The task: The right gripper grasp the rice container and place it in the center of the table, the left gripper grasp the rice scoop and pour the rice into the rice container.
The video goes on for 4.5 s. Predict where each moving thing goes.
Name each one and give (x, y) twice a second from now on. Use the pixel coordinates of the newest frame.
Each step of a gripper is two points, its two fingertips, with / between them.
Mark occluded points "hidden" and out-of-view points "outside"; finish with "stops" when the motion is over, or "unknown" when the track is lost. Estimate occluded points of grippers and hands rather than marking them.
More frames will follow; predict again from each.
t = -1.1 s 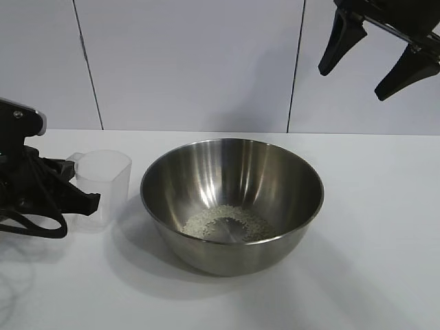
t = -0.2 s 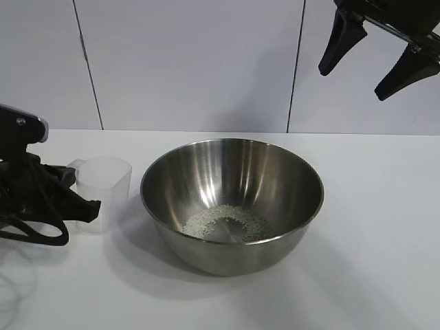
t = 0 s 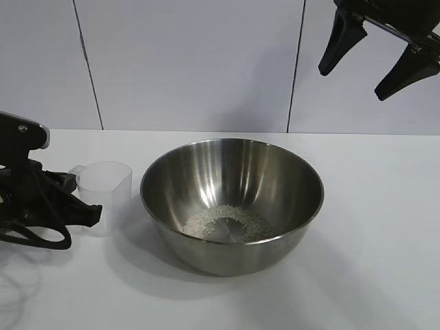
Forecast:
robot's left gripper: (82, 190)/(82, 191) (77, 188)/(87, 192) (60, 204)/(83, 212) (51, 190)/(75, 199) (39, 149)/(76, 157) (32, 130)/(71, 129) (43, 98)/(83, 92) (67, 71)/(109, 60) (103, 88)/(143, 69) (106, 83)/(146, 62)

